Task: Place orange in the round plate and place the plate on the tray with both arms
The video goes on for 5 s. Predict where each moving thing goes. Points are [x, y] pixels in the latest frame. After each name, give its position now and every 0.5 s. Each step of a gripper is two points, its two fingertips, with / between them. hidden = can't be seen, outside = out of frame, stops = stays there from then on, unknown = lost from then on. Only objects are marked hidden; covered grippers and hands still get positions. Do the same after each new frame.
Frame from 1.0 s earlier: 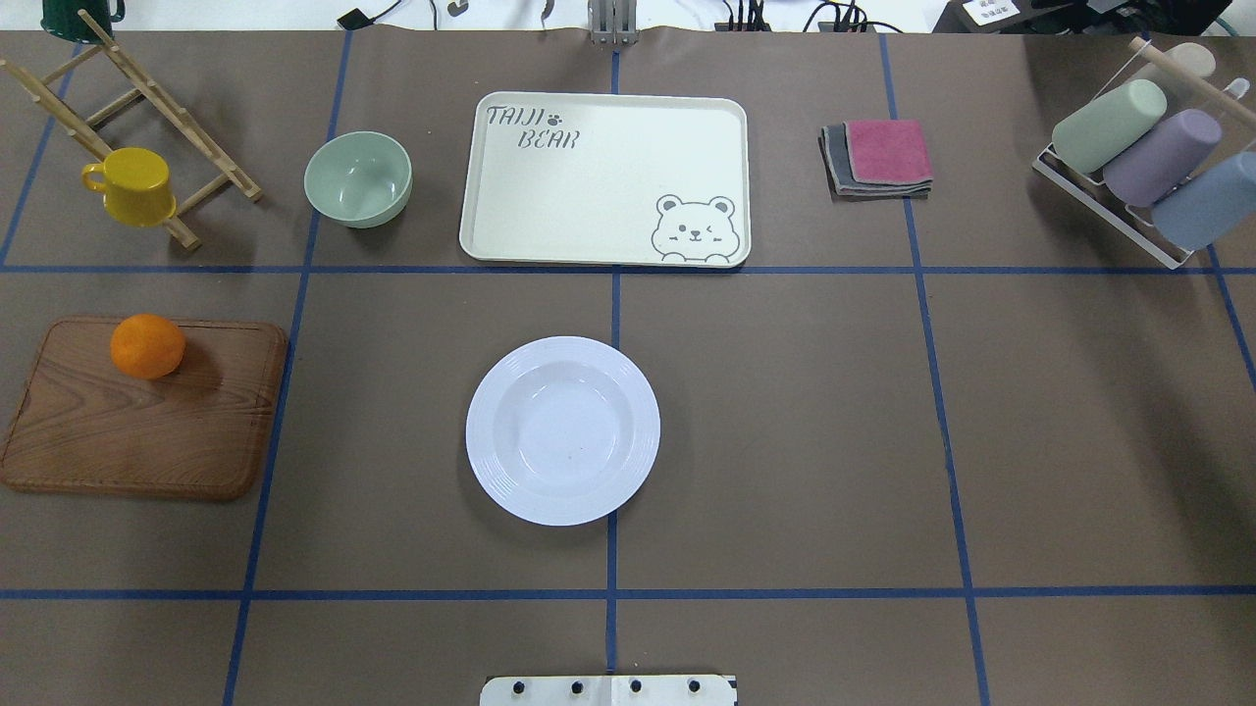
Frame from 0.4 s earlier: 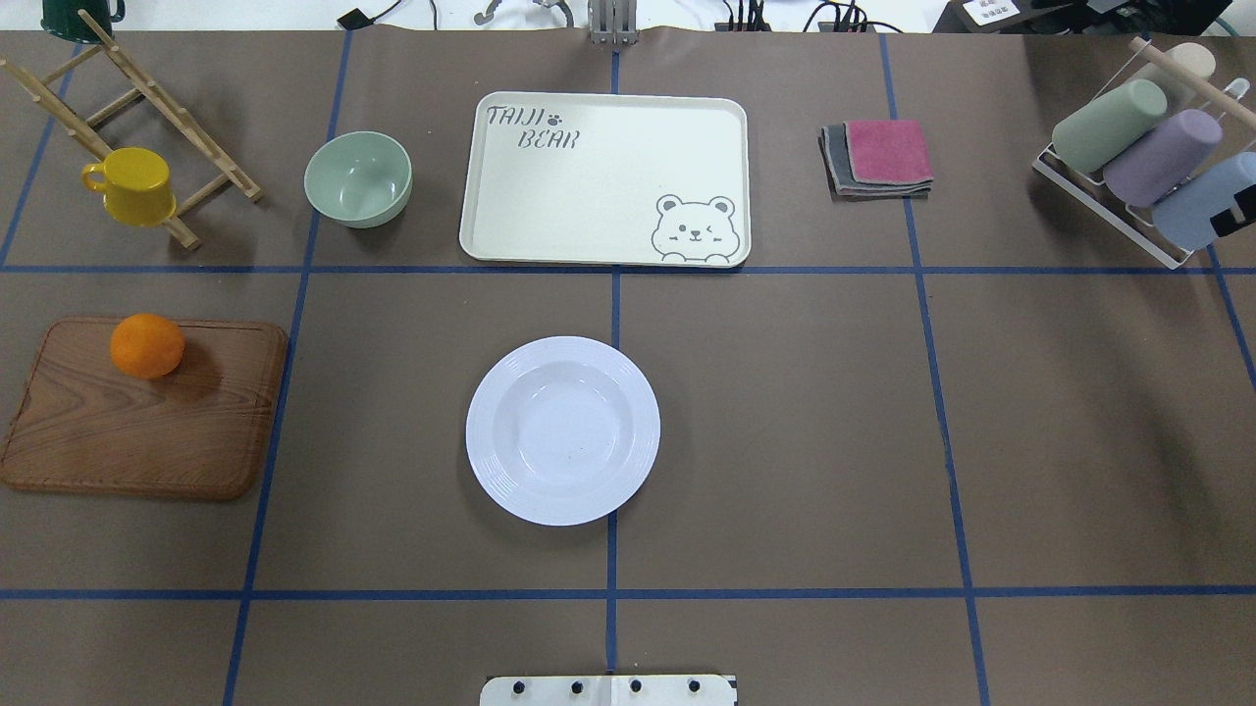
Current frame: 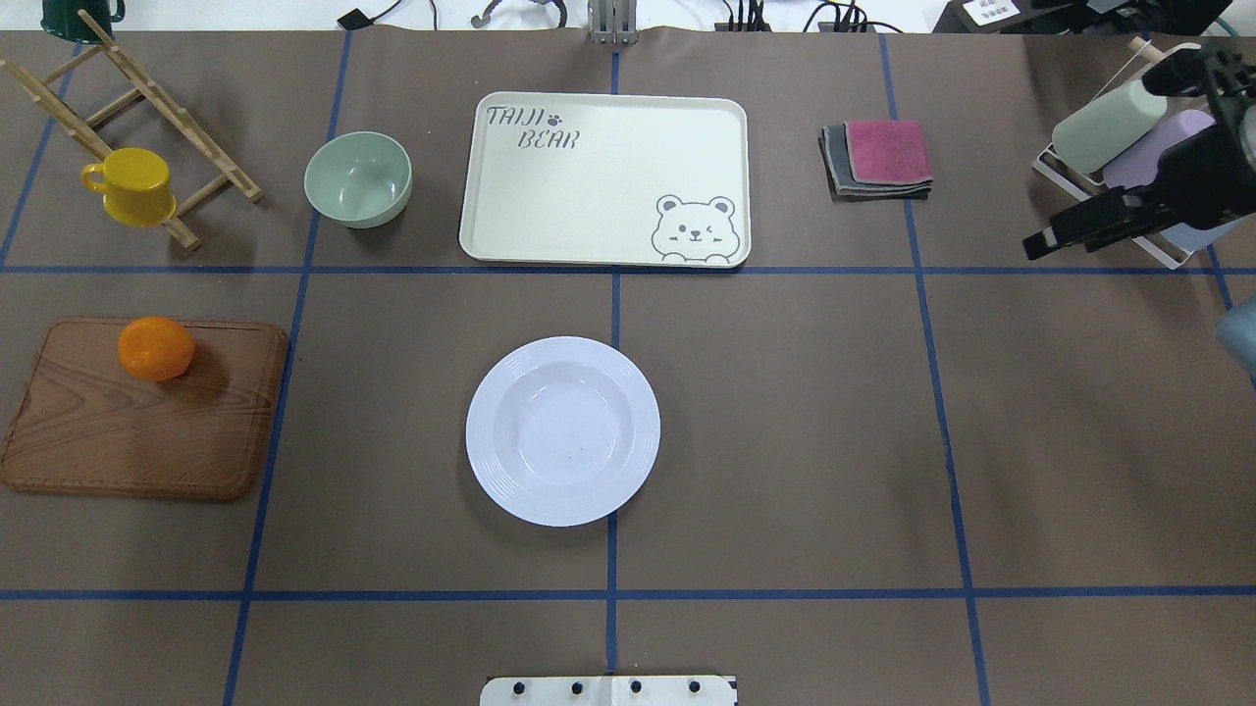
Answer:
orange: [155, 347] [155, 347] [151, 349] [151, 349] [154, 349] [179, 351] [290, 363] [401, 376] [501, 396] [562, 421] [594, 423]
robot's left gripper: outside outside/[63, 298] [87, 316]/[161, 314] [108, 321]/[180, 317] [121, 333]/[191, 329] [143, 332]/[198, 327] [252, 304]/[304, 291] [408, 349]/[460, 330] [463, 392]/[519, 373] [473, 402]/[543, 379] [428, 367]/[502, 342]
robot's right gripper: [1025, 253]/[1079, 246] [847, 295]/[906, 309] [800, 326]/[857, 340] [774, 346]/[832, 357] [768, 350]/[827, 361] [719, 392]/[780, 403] [657, 426]/[715, 436] [630, 426]/[689, 437] [621, 415]/[679, 427] [606, 409]/[664, 421] [592, 413]/[647, 425]

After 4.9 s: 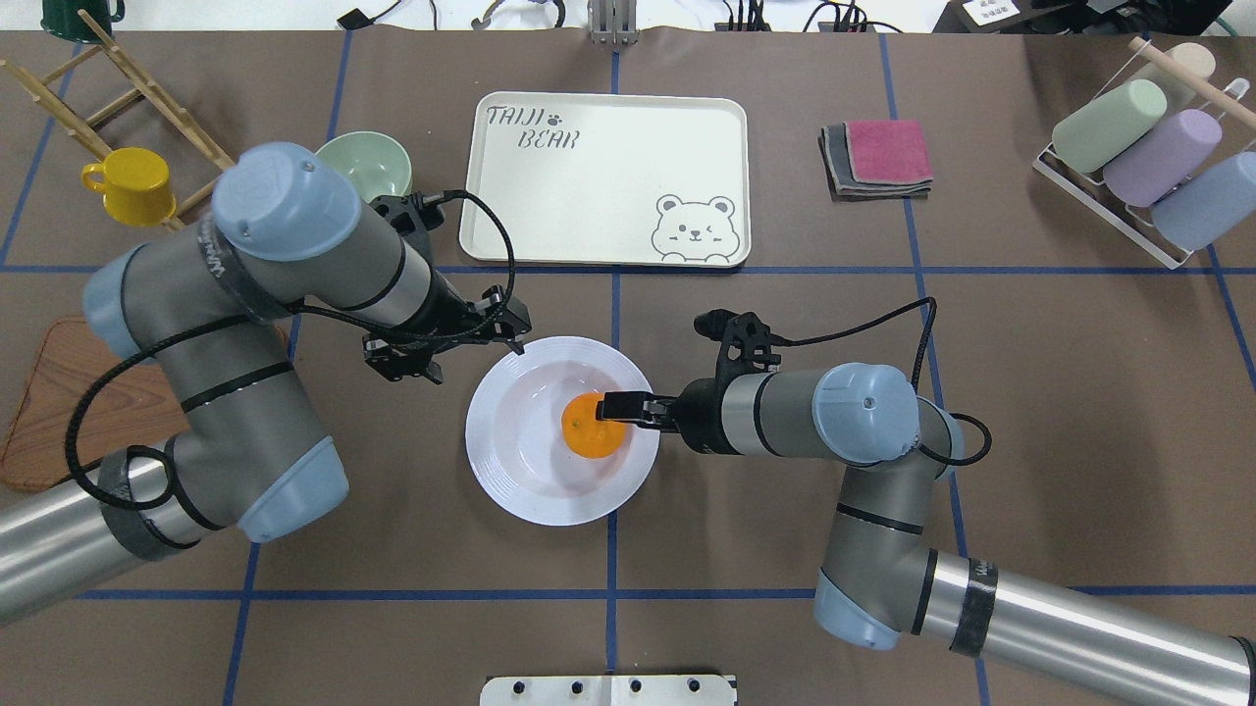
orange: [595, 424] [591, 422] [569, 416] [514, 411] [486, 371] [463, 326] [503, 267] [555, 205] [606, 143] [613, 148] [616, 151]
white round plate: [563, 429] [555, 428] [534, 426] [517, 422] [507, 386] [498, 343] [534, 285] [577, 224] [620, 163] stops
robot's left gripper: [445, 376]/[518, 350] [411, 361]/[485, 336] [409, 360]/[483, 334] [409, 358]/[482, 333] [385, 346]/[459, 323] [286, 309]/[362, 293] [184, 283]/[259, 279] [151, 279]/[226, 279] [148, 278]/[223, 278] [142, 277]/[217, 276] [33, 284]/[108, 297]
robot's right gripper: [596, 412]/[652, 424] [580, 403]/[637, 420] [577, 396]/[622, 413] [587, 399]/[594, 402] [582, 390]/[585, 391] [580, 329]/[582, 330] [618, 234]/[619, 236] [652, 187]/[653, 190] [666, 193]/[671, 202] [701, 226]/[757, 251] [947, 179]/[1009, 172]

